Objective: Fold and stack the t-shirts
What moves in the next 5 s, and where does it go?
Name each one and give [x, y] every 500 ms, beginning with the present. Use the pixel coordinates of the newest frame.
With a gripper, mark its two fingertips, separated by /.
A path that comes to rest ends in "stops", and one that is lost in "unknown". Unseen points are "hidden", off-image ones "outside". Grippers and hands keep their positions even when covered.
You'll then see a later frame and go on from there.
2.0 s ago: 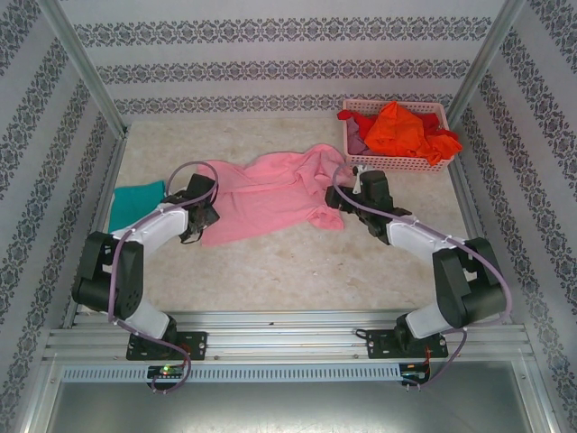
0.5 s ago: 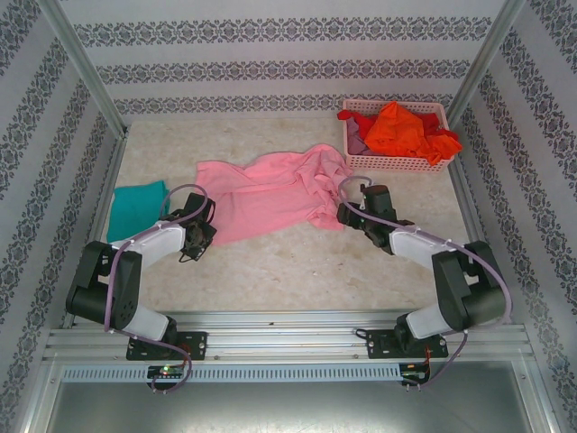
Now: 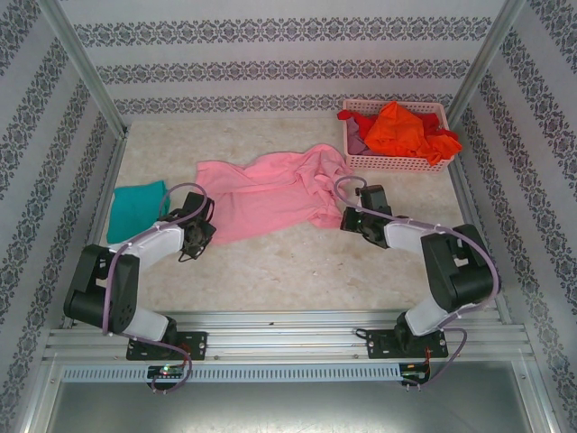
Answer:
pink t-shirt: [271, 194] [273, 195] [274, 197] [275, 198] [275, 198] [276, 198] [276, 203] [279, 217] [279, 203] [264, 141] [256, 136]
robot's left gripper: [202, 240]/[202, 240] [200, 238]/[200, 238] [195, 235]/[195, 235] [194, 234]/[194, 234] [194, 234]/[194, 234] [194, 234]/[194, 234] [190, 228]/[190, 228] [165, 209]/[165, 209] [174, 181]/[174, 181] [165, 115]/[165, 115] [135, 115]/[135, 115]
robot's right gripper: [347, 217]/[347, 217] [343, 190]/[343, 190] [299, 234]/[315, 222] [337, 228]/[349, 229] [330, 224]/[342, 225] [336, 224]/[337, 224] [349, 211]/[349, 211] [376, 190]/[376, 190] [358, 152]/[358, 152] [328, 85]/[328, 85] [353, 92]/[353, 92]

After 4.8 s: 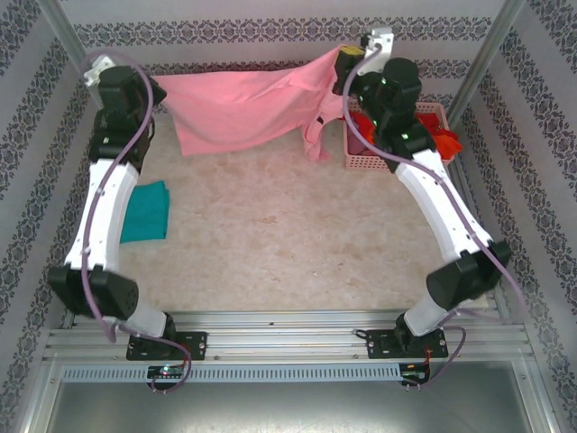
pink t-shirt: [254, 105] [258, 176] [261, 208] [261, 208] [261, 208] [264, 210] stops
robot's left gripper: [142, 79]/[142, 79] [153, 209]/[153, 209] [162, 263]/[162, 263] [148, 274]/[160, 256] [167, 242]/[193, 222] [172, 238]/[197, 218] [168, 267]/[184, 244] [161, 274]/[168, 259] [162, 276]/[168, 265] [165, 273]/[166, 272] [167, 271]/[167, 271]
robot's right gripper: [342, 50]/[342, 50] [350, 194]/[350, 194] [347, 245]/[347, 245] [342, 241]/[359, 248] [324, 187]/[337, 189] [335, 195]/[345, 198] [338, 189]/[352, 195] [333, 199]/[348, 203] [332, 200]/[347, 205] [334, 202]/[349, 207] [340, 237]/[356, 241]

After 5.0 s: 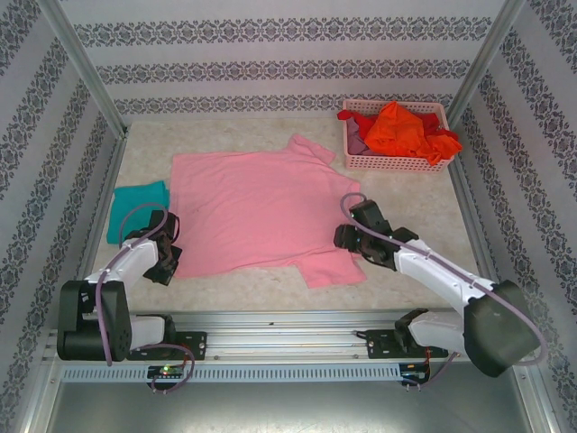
pink t-shirt: [264, 213] [264, 213] [265, 215] [265, 214] [265, 211] [266, 207] [266, 207] [266, 206] [266, 206] [267, 204] [265, 197]
robot's left gripper: [167, 271]/[167, 271] [168, 269]/[168, 269] [168, 268]/[168, 268] [169, 267]/[169, 267] [168, 263]/[168, 263] [167, 254]/[167, 254] [168, 255]/[168, 255] [169, 255]/[169, 255] [168, 254]/[168, 254] [164, 253]/[164, 253] [165, 240]/[165, 240]
robot's right gripper: [340, 236]/[356, 240] [349, 271]/[349, 271] [342, 273]/[357, 276] [332, 225]/[344, 228] [328, 201]/[339, 205] [337, 209]/[351, 212] [350, 251]/[360, 254] [344, 249]/[353, 252] [351, 254]/[351, 254] [360, 244]/[360, 244] [355, 217]/[355, 217]

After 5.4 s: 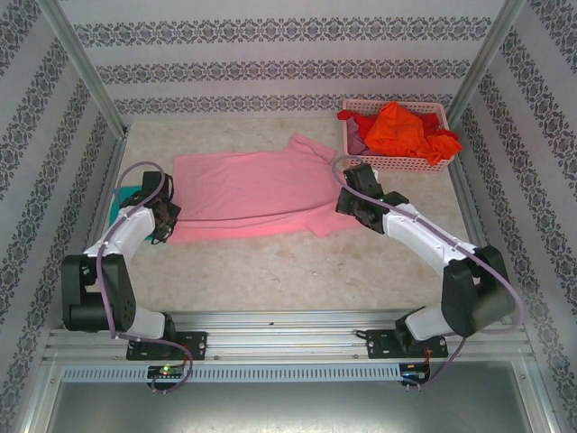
pink t-shirt: [265, 192] [266, 190] [267, 189] [267, 188] [267, 187] [267, 187] [267, 187] [267, 187] [270, 193] [273, 207] [275, 217]
robot's left gripper: [166, 224]/[166, 224] [166, 215]/[166, 215] [167, 206]/[167, 206] [169, 201]/[169, 201] [173, 200]/[173, 200] [173, 199]/[173, 199] [169, 205]/[176, 196] [183, 201]/[204, 180] [189, 223]/[210, 202] [191, 245]/[211, 222] [193, 239]/[210, 216]
robot's right gripper: [350, 200]/[350, 200] [348, 189]/[348, 189] [347, 184]/[347, 184] [348, 182]/[348, 182] [349, 182]/[349, 182] [349, 184]/[349, 184] [341, 179]/[351, 181] [329, 183]/[347, 187] [333, 208]/[350, 213] [345, 234]/[361, 241] [338, 234]/[355, 240]

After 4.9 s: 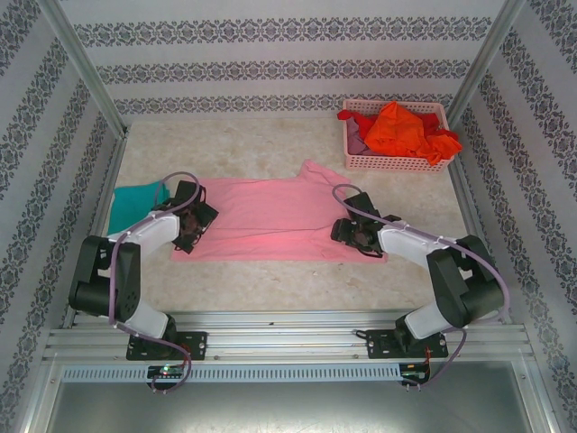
robot's left gripper: [192, 241]/[209, 218] [192, 229]/[208, 206] [190, 217]/[206, 195] [192, 228]/[209, 205] [190, 231]/[208, 207] [184, 222]/[204, 198] [182, 221]/[203, 198] [182, 221]/[203, 198] [182, 216]/[203, 193] [183, 211]/[204, 188] [184, 194]/[196, 180]
robot's right gripper: [338, 233]/[355, 239] [337, 230]/[354, 236] [332, 201]/[349, 207] [337, 218]/[354, 223] [342, 203]/[358, 209] [346, 185]/[352, 188] [346, 180]/[346, 180] [352, 165]/[352, 165] [351, 154]/[351, 154] [342, 132]/[356, 131] [341, 152]/[356, 153]

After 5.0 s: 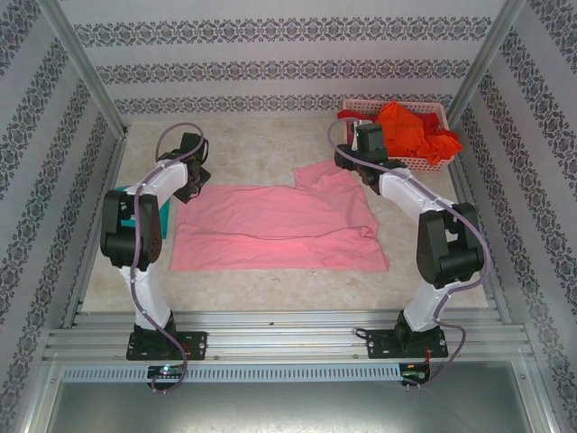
robot's left gripper: [184, 195]/[197, 180] [175, 190]/[184, 179] [179, 192]/[184, 185] stops
robot's right gripper: [341, 151]/[356, 152] [338, 168]/[353, 169] [338, 171]/[353, 172] [342, 169]/[353, 171] [339, 177]/[350, 178] [335, 175]/[346, 176] [337, 178]/[347, 179] [329, 178]/[340, 179] [338, 174]/[346, 175] [334, 179]/[342, 179] [333, 180]/[333, 180]

